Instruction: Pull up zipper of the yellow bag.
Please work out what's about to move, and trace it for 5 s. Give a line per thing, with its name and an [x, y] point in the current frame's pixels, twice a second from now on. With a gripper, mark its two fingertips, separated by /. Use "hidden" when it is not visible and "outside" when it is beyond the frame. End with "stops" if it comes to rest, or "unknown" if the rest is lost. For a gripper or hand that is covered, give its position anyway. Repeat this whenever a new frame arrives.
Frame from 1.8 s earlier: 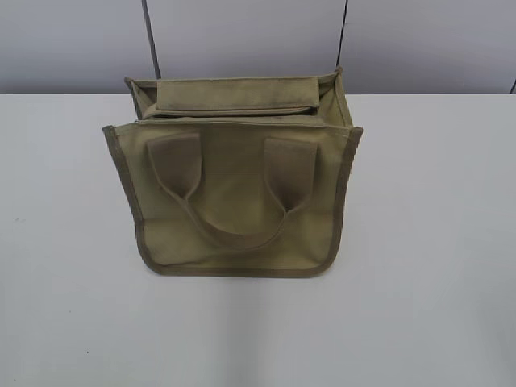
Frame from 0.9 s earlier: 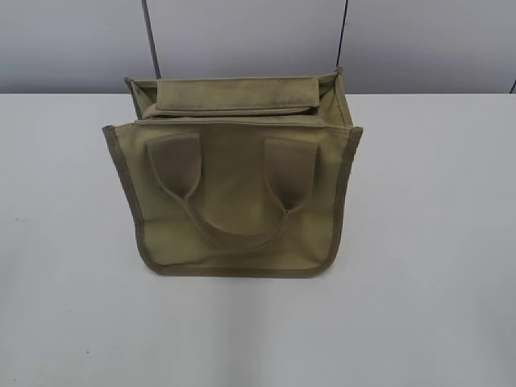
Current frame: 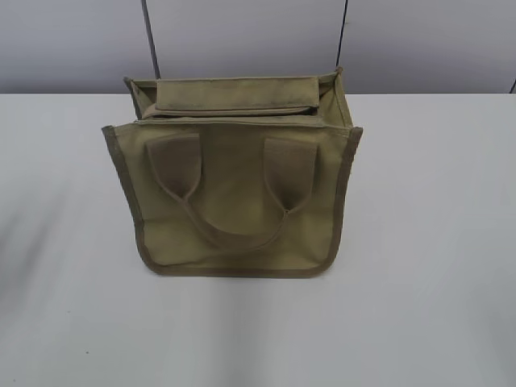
khaki yellow canvas bag: [234, 173] [234, 173] [234, 173] [234, 173] [235, 173] [234, 171] [220, 167] [211, 166] stops
robot's left gripper: outside [105, 214]/[123, 222] [138, 187]/[152, 198] [154, 165]/[166, 178] [152, 142]/[165, 153] [156, 134]/[159, 137] [134, 99]/[137, 103] [115, 90]/[118, 94] [94, 73]/[98, 75] [93, 65]/[96, 67] [111, 72]/[114, 76]
robot's right gripper: outside outside outside outside outside outside outside outside outside [510, 107]/outside [241, 77]/[292, 77]

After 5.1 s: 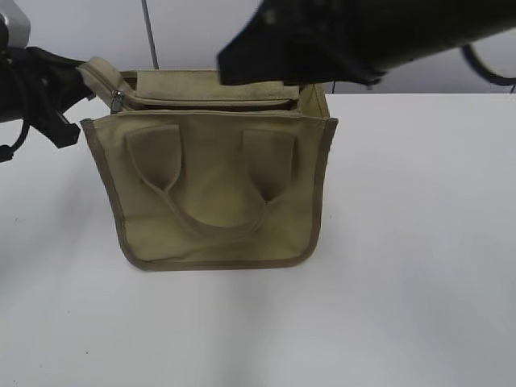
robot's left gripper: [109, 69]/[112, 73] [93, 62]/[96, 65] [89, 55]/[93, 58] [89, 53]/[93, 56] [94, 45]/[98, 48] [99, 45]/[102, 49] [94, 55]/[98, 58] [87, 64]/[90, 67] [82, 65]/[85, 67] [87, 63]/[91, 65] [65, 44]/[66, 45]
robot's right gripper: [199, 81]/[254, 82] [62, 73]/[118, 81] [55, 110]/[96, 115] [63, 100]/[100, 106] [70, 104]/[102, 110] [85, 106]/[91, 107] [92, 117]/[99, 118] [112, 109]/[118, 110] [110, 84]/[117, 86] [137, 98]/[143, 100] [117, 96]/[123, 97]

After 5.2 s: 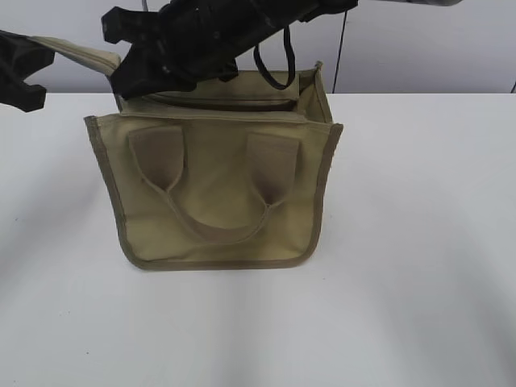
khaki yellow canvas bag: [211, 164] [205, 164] [200, 163] stops
robot's left gripper: [51, 48]/[51, 49] [14, 60]/[15, 60] [12, 60]/[12, 60] [11, 58]/[11, 58] [10, 58]/[11, 58] [14, 53]/[14, 53] [16, 47]/[16, 47] [18, 36]/[18, 37] [18, 33]/[18, 33] [18, 33]/[18, 33] [13, 42]/[14, 42]
robot's right gripper: [106, 100]/[112, 101] [97, 109]/[103, 110] [127, 124]/[131, 124] [203, 112]/[203, 112] [207, 103]/[208, 103] [140, 101]/[161, 98] [151, 116]/[172, 111] [139, 137]/[161, 132] [151, 130]/[152, 130] [165, 122]/[165, 122] [220, 110]/[220, 110]

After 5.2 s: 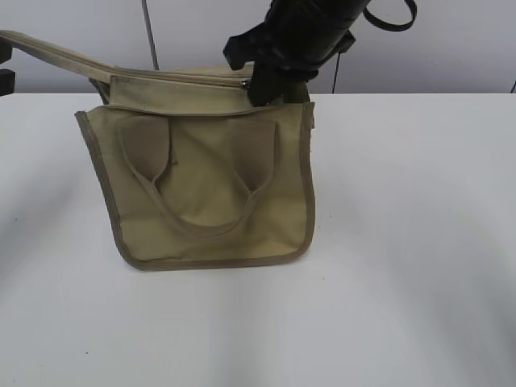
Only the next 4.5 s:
robot's left gripper: [14, 42]/[14, 42] [14, 42]/[15, 42] outside/[21, 72] outside/[10, 165] outside outside outside outside outside outside
robot's right gripper: [251, 109]/[251, 109] [272, 106]/[272, 106] [273, 73]/[311, 59] outside outside outside outside outside outside outside

